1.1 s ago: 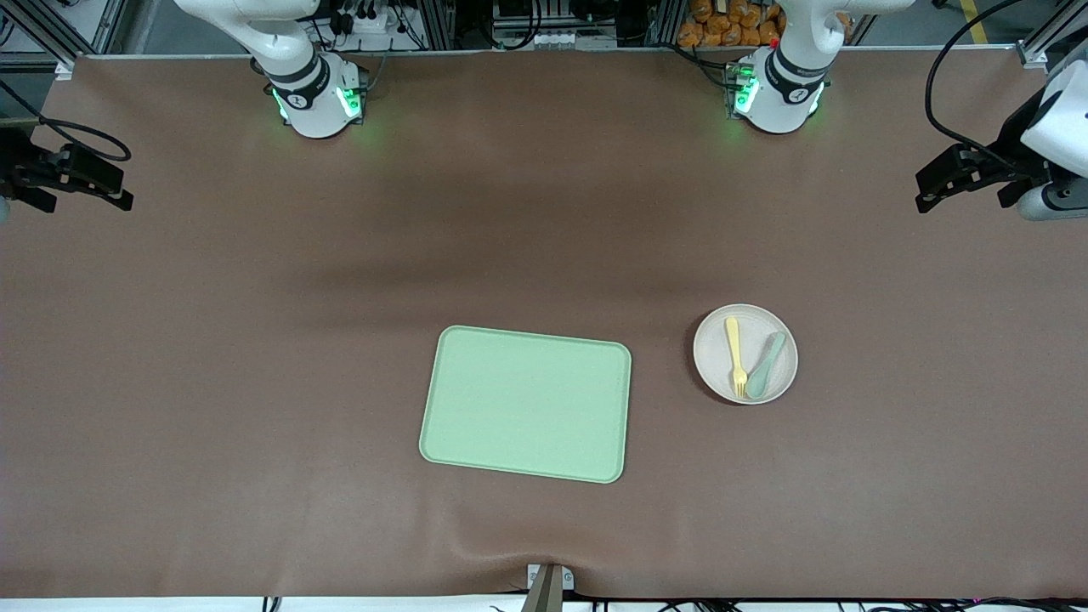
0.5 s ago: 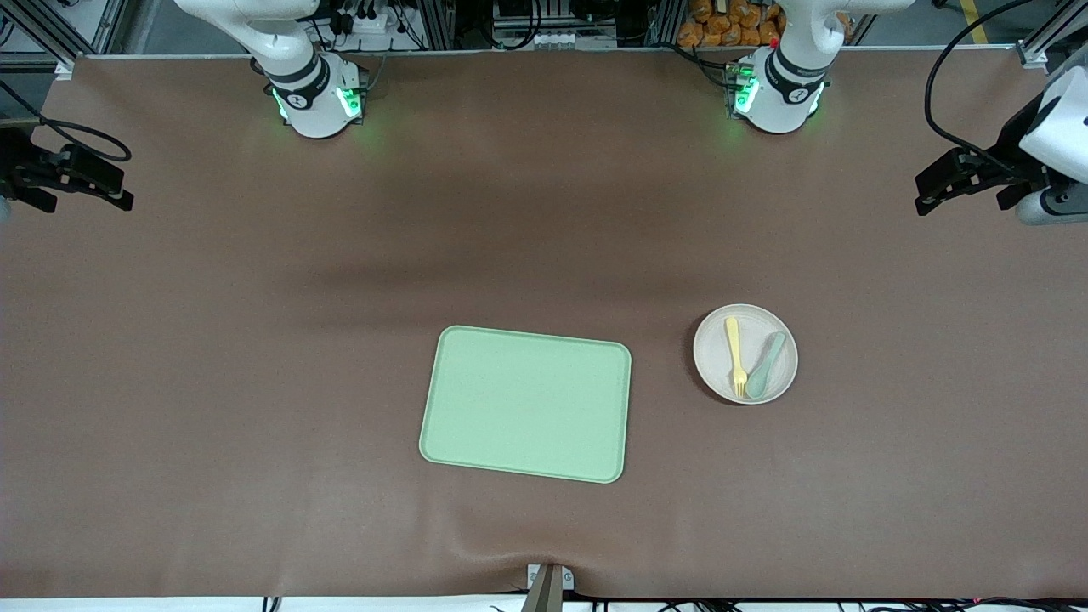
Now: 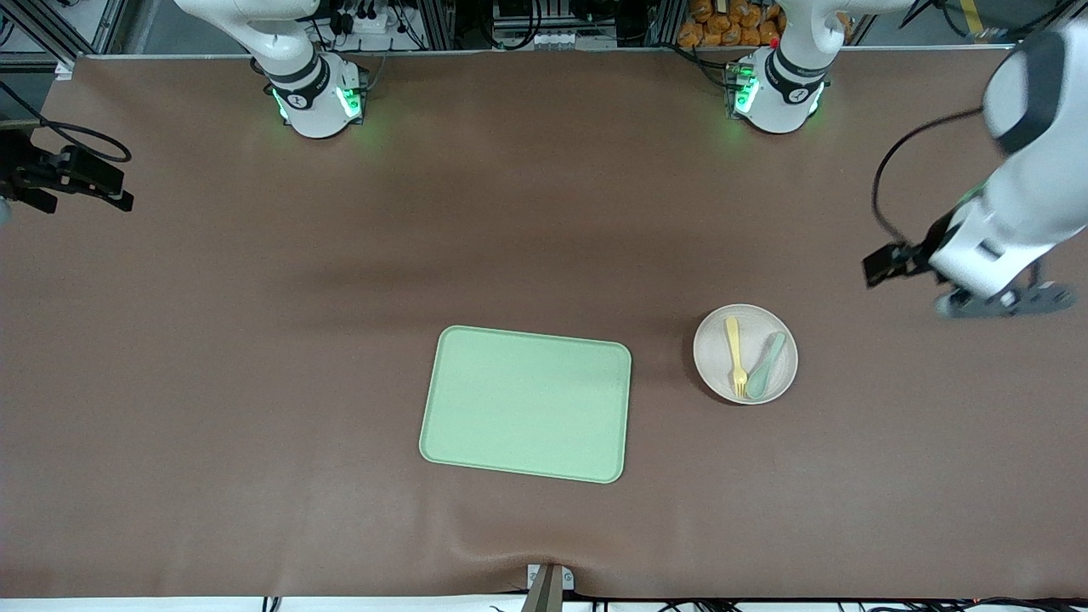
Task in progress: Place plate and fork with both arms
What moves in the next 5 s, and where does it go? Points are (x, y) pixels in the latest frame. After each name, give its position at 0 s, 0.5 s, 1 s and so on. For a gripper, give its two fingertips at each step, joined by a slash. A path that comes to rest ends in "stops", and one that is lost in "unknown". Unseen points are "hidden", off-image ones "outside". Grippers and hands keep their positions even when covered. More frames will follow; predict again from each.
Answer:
round beige plate: (745, 354) (745, 354) (744, 357) (743, 363) (742, 369) (716, 380) (654, 380) (591, 383) (570, 389) (565, 393) (563, 397)
yellow fork: (736, 355) (736, 355) (735, 360) (734, 367) (733, 375) (709, 388) (648, 387) (585, 390) (565, 396) (560, 400) (557, 405)
pale green spoon: (765, 367) (765, 367) (765, 370) (764, 374) (764, 378) (741, 386) (681, 386) (618, 388) (597, 392) (591, 395) (588, 398)
robot's left gripper: (871, 281)/(935, 277) (802, 349)/(852, 347) (789, 368)/(832, 367) (781, 367)/(810, 366) (788, 369)/(792, 368) (769, 381)/(771, 381) (717, 377)/(719, 377) (626, 372)/(628, 372) (610, 384)/(612, 384) (599, 395)/(618, 392) (647, 372)/(698, 364)
robot's right gripper: (57, 206)/(128, 204) (58, 207)/(129, 205) (60, 209)/(131, 207) (62, 212)/(132, 210) (63, 214)/(133, 212) (71, 221)/(139, 219) (98, 229)/(165, 225) (237, 302)/(290, 292) (447, 368)/(492, 353) (492, 390)/(534, 366) (535, 395)/(569, 369)

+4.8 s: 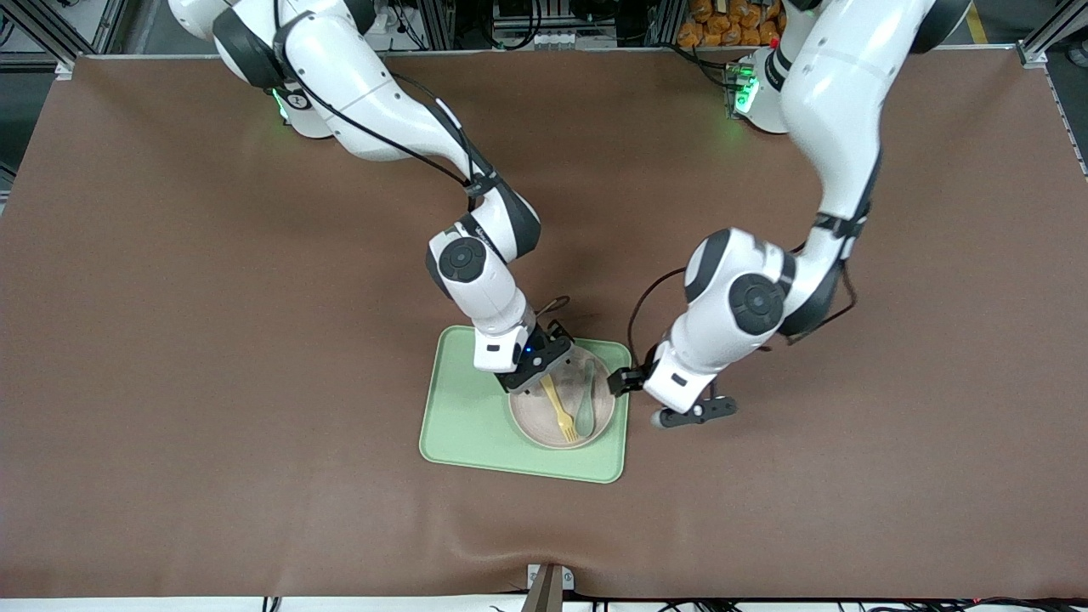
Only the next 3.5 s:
yellow fork: (558, 403) (557, 408) (556, 413) (485, 407) (478, 401) stops
robot's left gripper: (617, 391)/(657, 384) (717, 336)/(774, 326) (791, 263)/(854, 253) (836, 192)/(904, 185) (873, 201)/(942, 193) (885, 203)/(956, 193) (888, 208)/(960, 201) (903, 211)/(975, 204)
robot's right gripper: (527, 390)/(565, 362) (541, 400)/(556, 388) (543, 399)/(553, 394) (477, 391)/(487, 391) (379, 369)/(422, 370) (104, 239)/(168, 227) (93, 207)/(158, 205) (89, 208)/(155, 206)

